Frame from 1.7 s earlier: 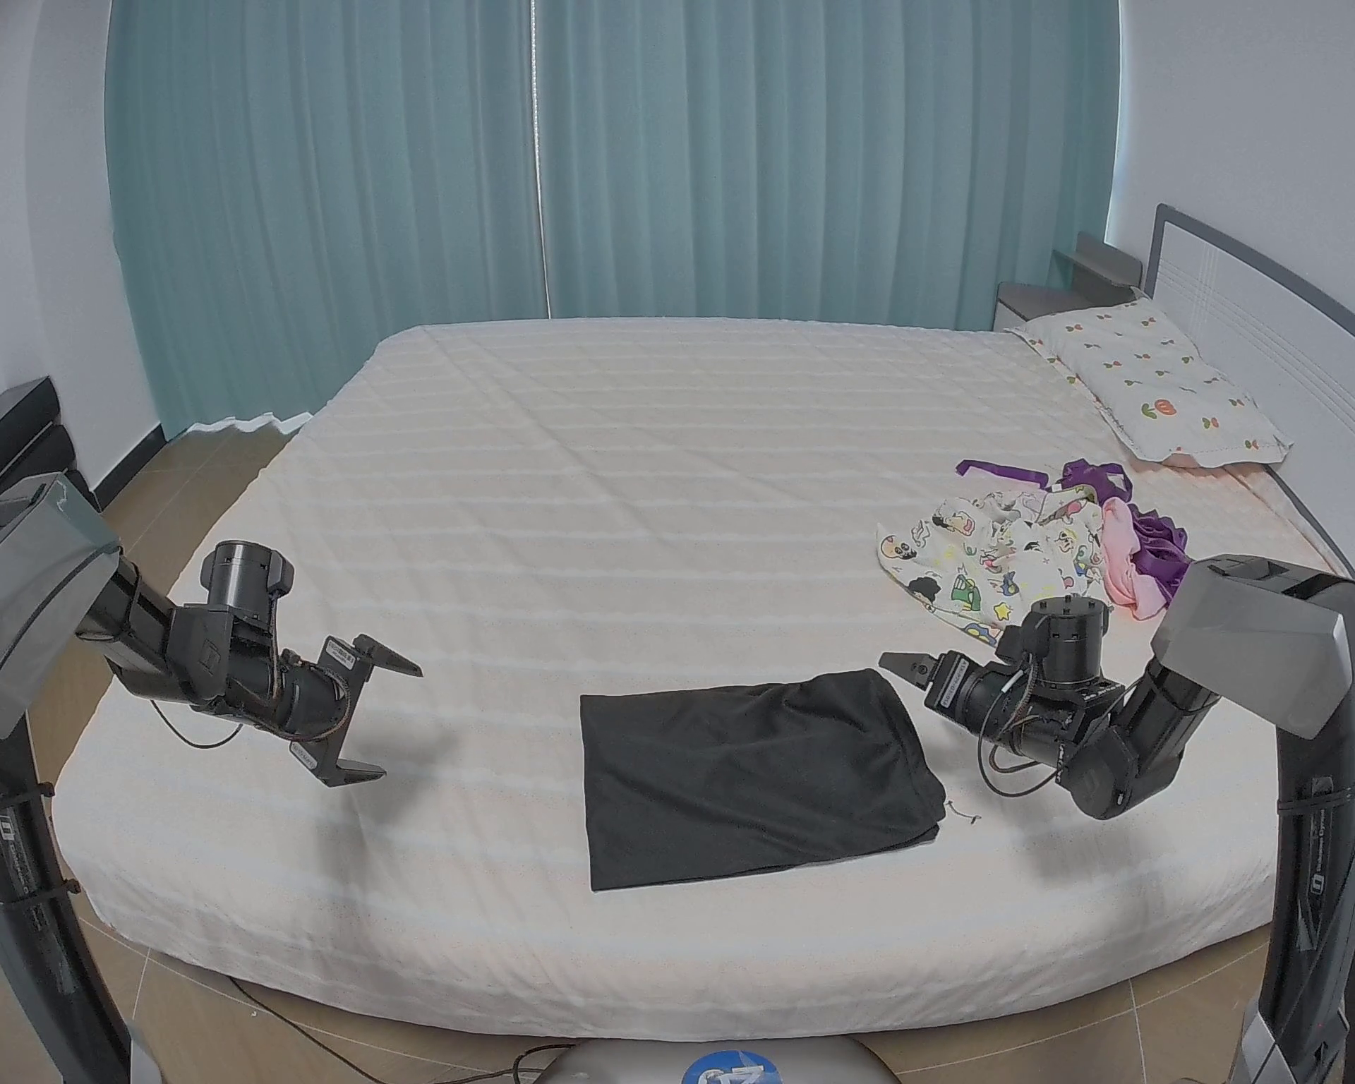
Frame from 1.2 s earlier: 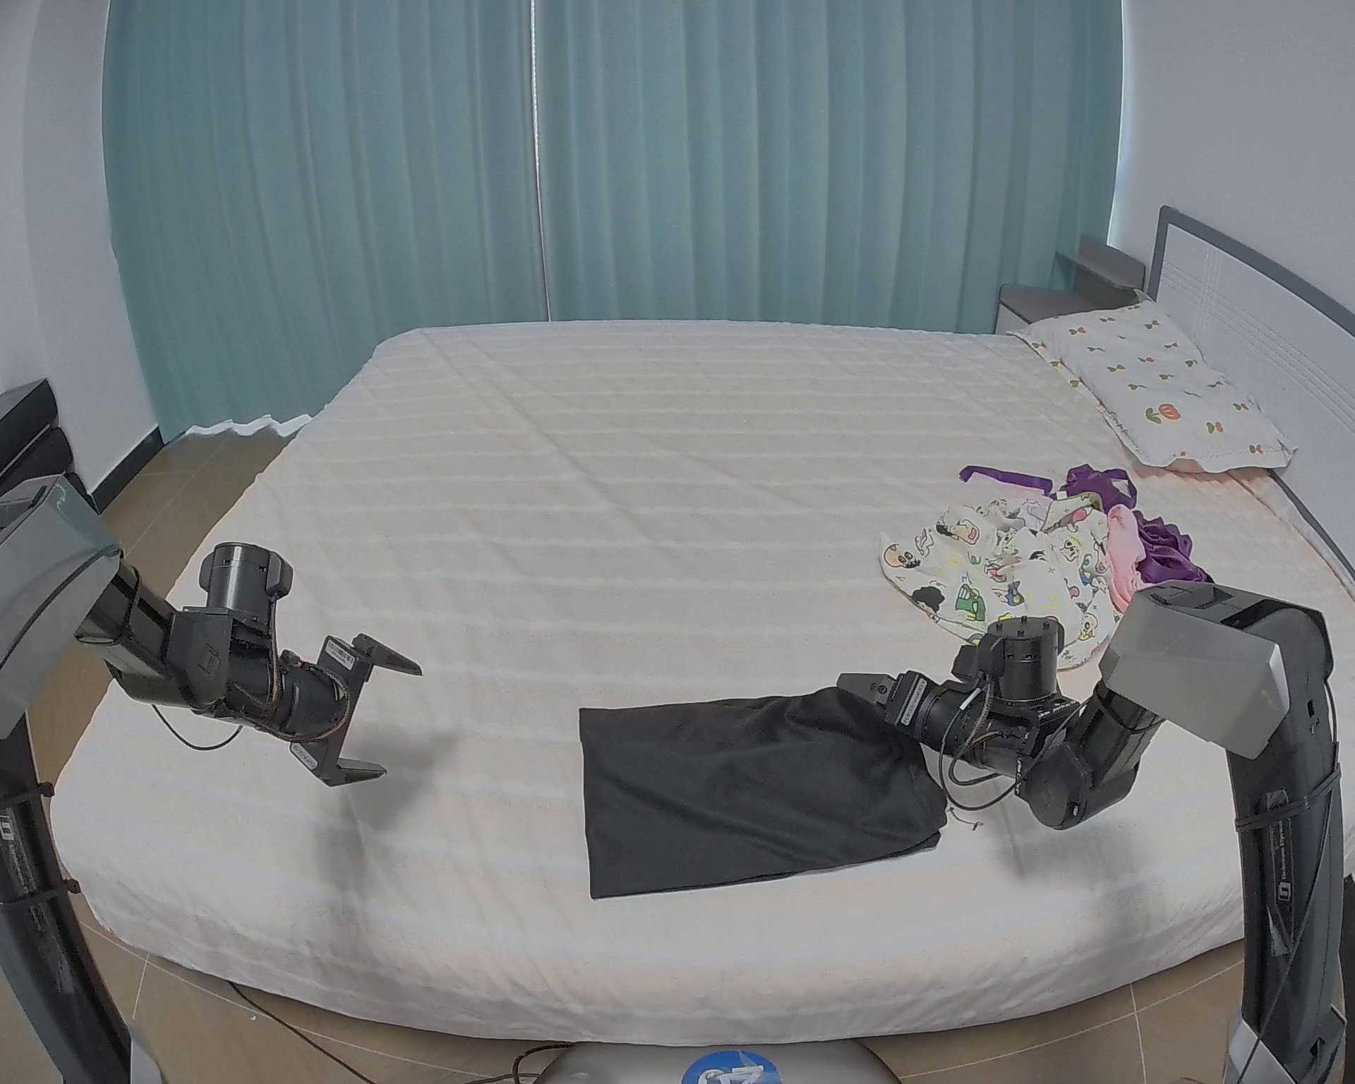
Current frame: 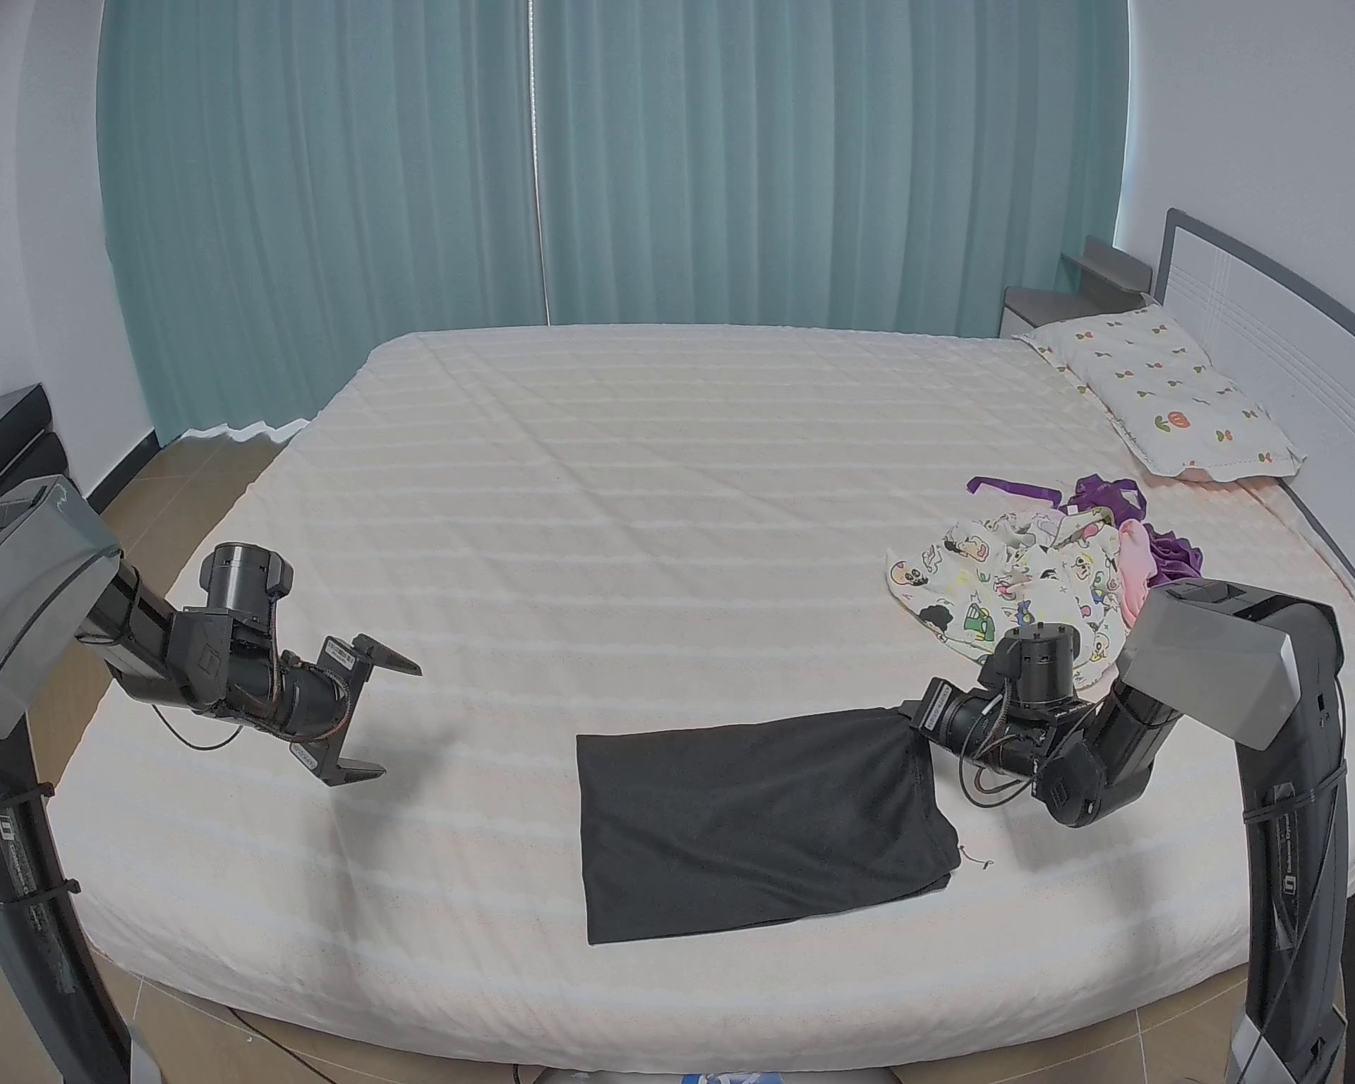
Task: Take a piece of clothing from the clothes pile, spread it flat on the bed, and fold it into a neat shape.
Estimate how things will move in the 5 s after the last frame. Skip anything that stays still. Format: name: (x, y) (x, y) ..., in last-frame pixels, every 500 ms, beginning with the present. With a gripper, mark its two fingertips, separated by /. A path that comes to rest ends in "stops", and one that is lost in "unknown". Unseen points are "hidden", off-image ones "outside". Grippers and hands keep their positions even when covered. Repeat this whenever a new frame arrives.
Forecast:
black folded garment: (758, 828) (758, 822) (758, 816) (755, 781) (754, 767) (754, 745) (756, 743) (756, 743) (756, 749) (758, 777) (760, 802)
robot's right gripper: (909, 701)/(912, 703) (893, 694)/(947, 727) (893, 752)/(956, 771) (885, 762)/(950, 779) (884, 768)/(949, 785) (880, 753)/(943, 771) (923, 780)/(927, 781) (897, 770)/(962, 787) (882, 726)/(947, 749) (863, 732)/(927, 751) (844, 757)/(906, 773)

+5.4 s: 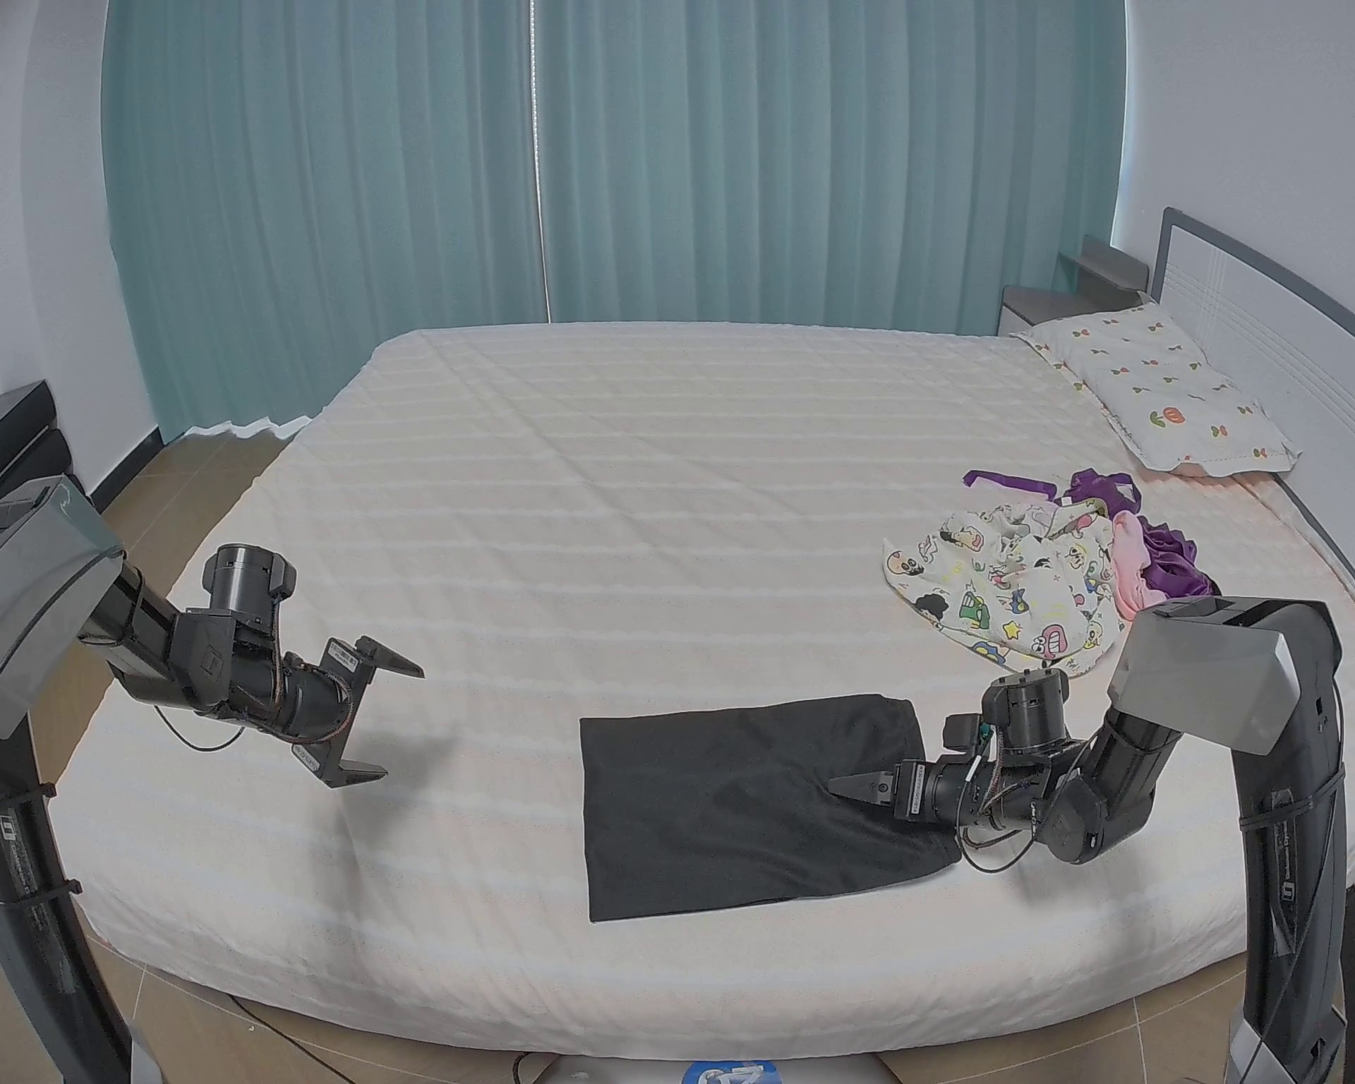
black folded garment: (760, 809) (760, 809) (772, 807) (787, 797) (794, 783) (797, 783) (801, 788) (805, 791) (808, 796) stops
robot's right gripper: (831, 784)/(892, 792) (842, 792)/(850, 793) (856, 795)/(863, 797) (872, 785)/(879, 787) (889, 770)/(895, 772) (893, 767)/(899, 769) (895, 767)/(901, 769) (897, 767)/(904, 769) (898, 769)/(904, 771) (885, 749)/(943, 766) (916, 706)/(967, 740)

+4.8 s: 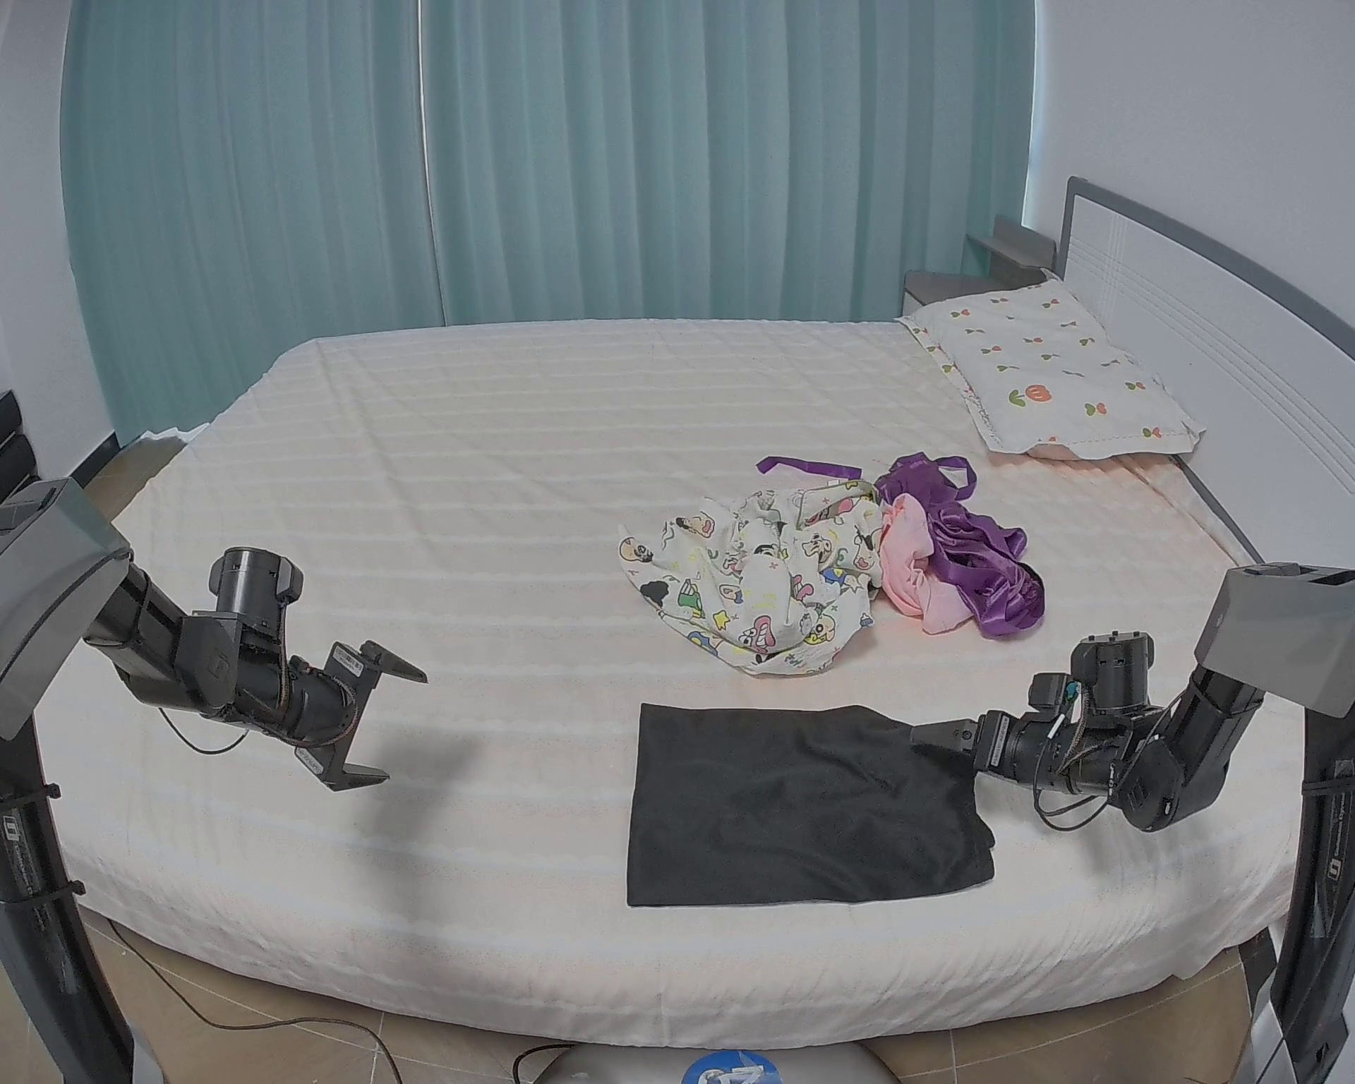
black folded garment: (807, 807) (807, 807) (806, 806) (808, 803) (810, 802) (808, 776) (805, 742) (803, 722) stops
robot's right gripper: (918, 722)/(973, 746) (905, 723)/(957, 761) (925, 726)/(933, 735) (940, 713)/(944, 716) (930, 691)/(971, 723) (937, 712)/(994, 739) (935, 733)/(991, 756) (960, 753)/(963, 755) (974, 773)/(977, 774) (971, 774)/(989, 778) (959, 723)/(1021, 744)

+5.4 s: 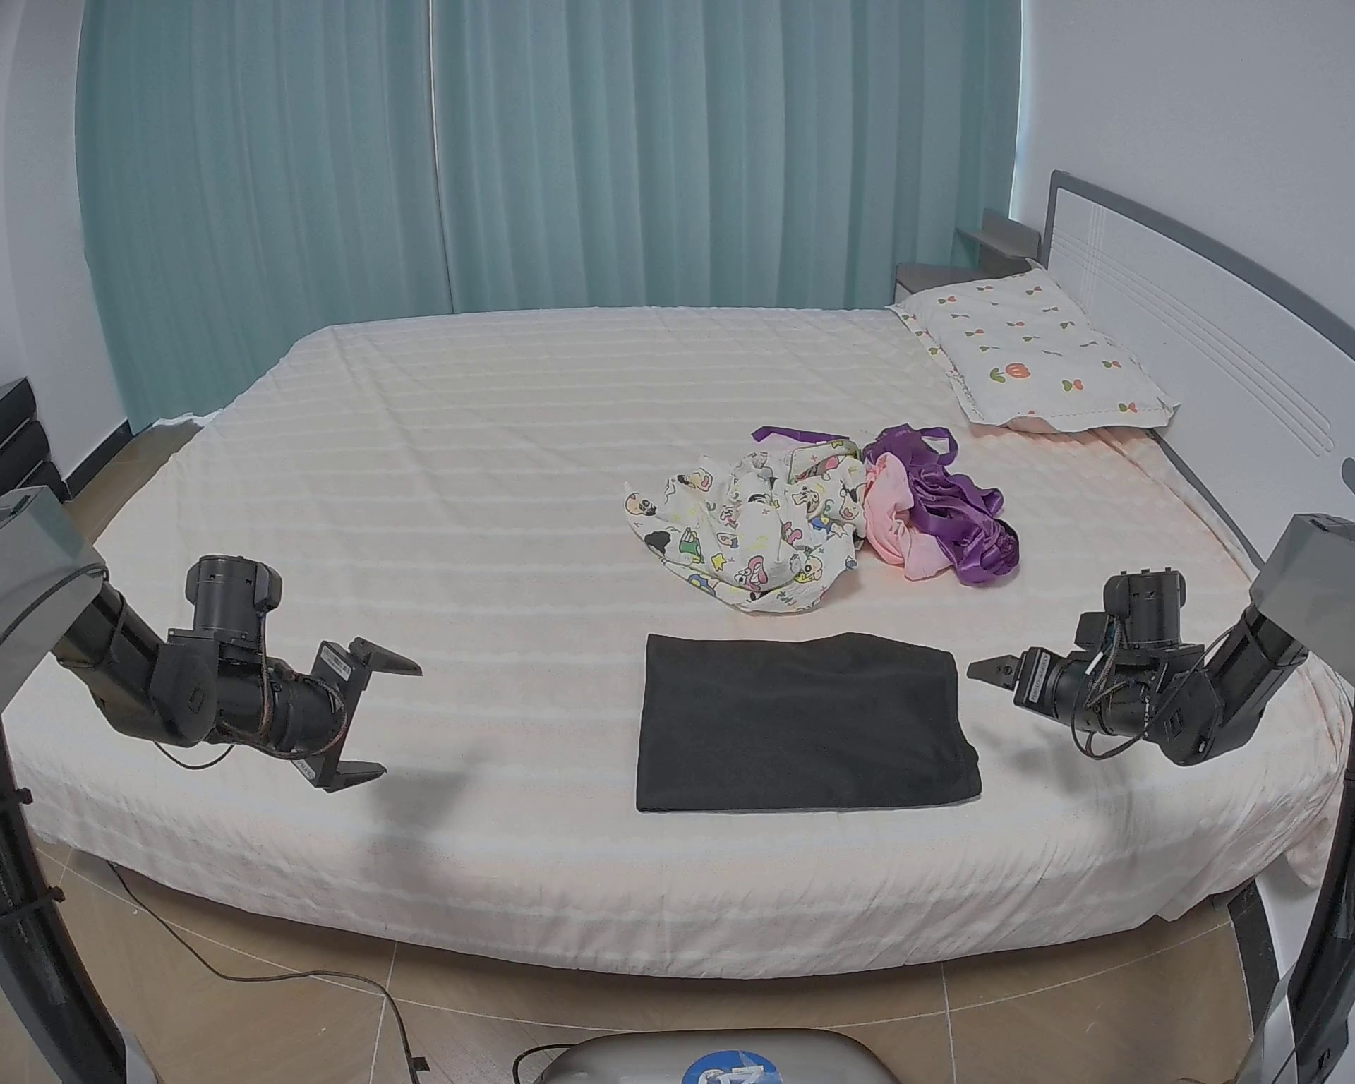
robot's left gripper: (381, 761)/(415, 666) (315, 646)/(345, 536) (156, 584)/(190, 481) (68, 684)/(98, 628) (56, 798)/(102, 818) (74, 874)/(166, 944) (77, 897)/(174, 952) (74, 896)/(172, 949) (81, 908)/(182, 963) (72, 905)/(171, 963) (71, 905)/(171, 963)
robot's right gripper: (977, 659)/(1042, 688) (1061, 567)/(1127, 606) (1202, 602)/(1266, 616) (1260, 868)/(1329, 817) (1270, 925)/(1346, 864) stops

